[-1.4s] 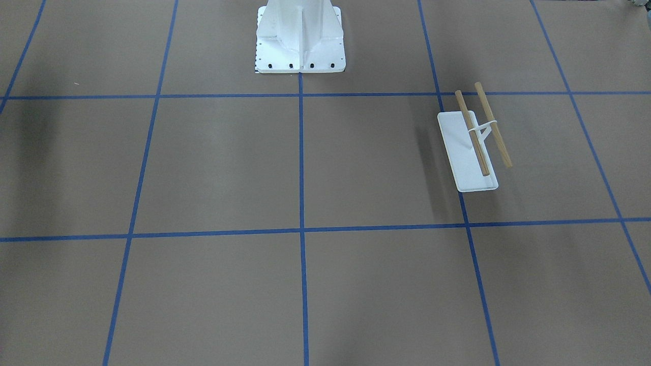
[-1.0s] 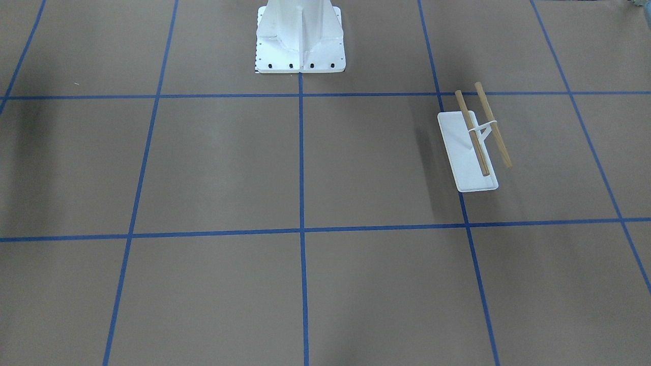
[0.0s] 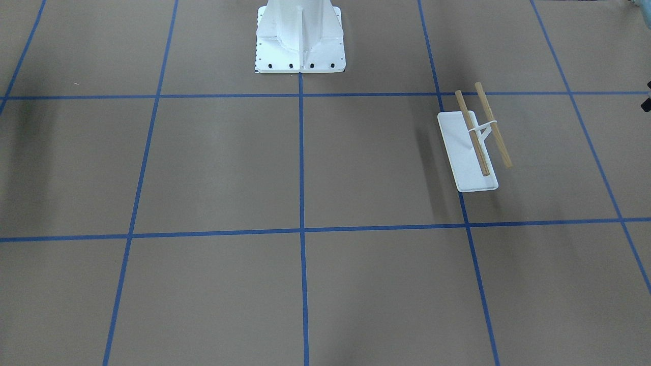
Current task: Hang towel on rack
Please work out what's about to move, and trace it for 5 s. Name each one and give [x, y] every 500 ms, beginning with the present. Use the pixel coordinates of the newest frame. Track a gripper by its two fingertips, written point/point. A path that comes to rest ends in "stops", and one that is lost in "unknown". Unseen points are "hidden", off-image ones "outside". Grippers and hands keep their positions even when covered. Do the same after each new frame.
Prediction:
robot's left gripper: outside/[645, 111] outside/[644, 111] outside/[644, 109] outside/[643, 107] outside/[643, 107] outside/[643, 106] outside/[643, 106] outside/[642, 106] outside/[633, 107] [619, 129]/[597, 123] [575, 147]/[550, 138]

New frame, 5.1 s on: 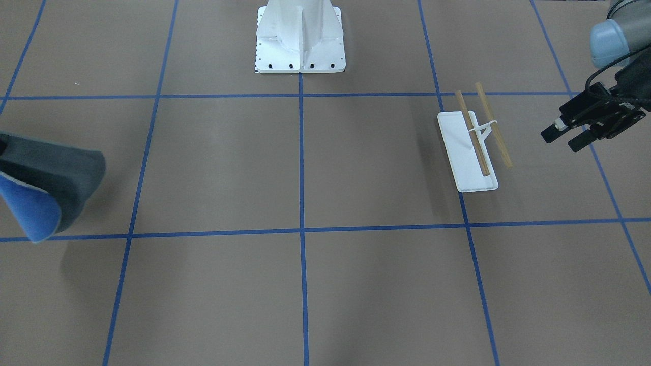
grey and blue towel: [47, 183] [137, 178] [228, 172] [264, 168] [275, 163] [281, 159] [281, 159] [280, 158] [278, 158] [275, 160] [272, 161]
robot's left gripper: [569, 149]/[544, 140] [489, 152]/[470, 162] [390, 137]/[380, 159] [350, 133]/[347, 158] [331, 128]/[328, 153] [323, 126]/[320, 150] [309, 124]/[311, 148] [302, 129]/[307, 150] [302, 140]/[304, 147] [312, 140]/[312, 140] [312, 138]/[318, 148]
robot's right gripper: [7, 149]/[6, 149] [143, 134]/[142, 134] [220, 138]/[220, 138] [257, 136]/[257, 135] [272, 127]/[271, 126] [276, 123]/[275, 123] [276, 122]/[276, 122] [276, 119]/[276, 119] [275, 120]/[274, 120] [272, 122]/[272, 121] [255, 132]/[255, 131]

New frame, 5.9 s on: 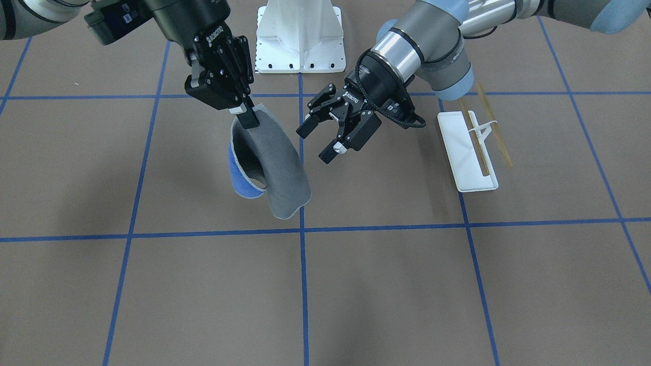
grey and blue towel: [270, 162] [269, 155] [269, 148] [273, 147] [285, 156] [297, 164] [329, 165] [380, 157] [430, 149] [481, 141] [496, 140]
robot's left gripper: [302, 136]/[323, 158] [294, 138]/[316, 160] [292, 136]/[314, 158] [294, 145]/[306, 157] [301, 153]/[301, 153] [304, 152]/[304, 152] [331, 145]/[331, 144] [403, 114]/[403, 113] [479, 110]/[479, 109] [535, 119]/[535, 118] [549, 123]/[548, 122]
robot's right gripper: [253, 126]/[253, 126] [260, 114]/[260, 114] [259, 106]/[260, 105] [251, 98]/[252, 97] [245, 94]/[246, 93] [227, 109]/[239, 88] [203, 126]/[203, 102] [188, 140]/[168, 122] [172, 150]/[145, 133] [166, 152]/[139, 135] [164, 154]/[136, 136]

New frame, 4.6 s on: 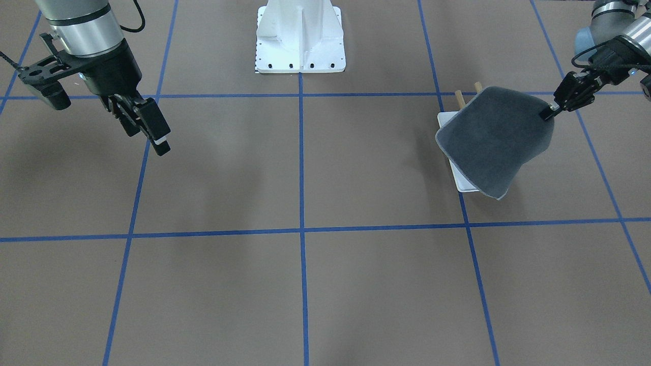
grey and blue towel: [494, 138] [497, 140] [495, 144] [488, 148] [482, 151] stops
robot's left gripper: [541, 120]/[541, 119] [550, 124]/[549, 123] [560, 128]/[553, 122] [612, 139]/[599, 130] outside/[644, 158] outside outside outside outside stops
robot's right gripper: [165, 153]/[137, 135] [164, 154]/[136, 136] [159, 155]/[131, 137] [124, 162]/[90, 146] [38, 168]/outside outside outside outside outside outside outside

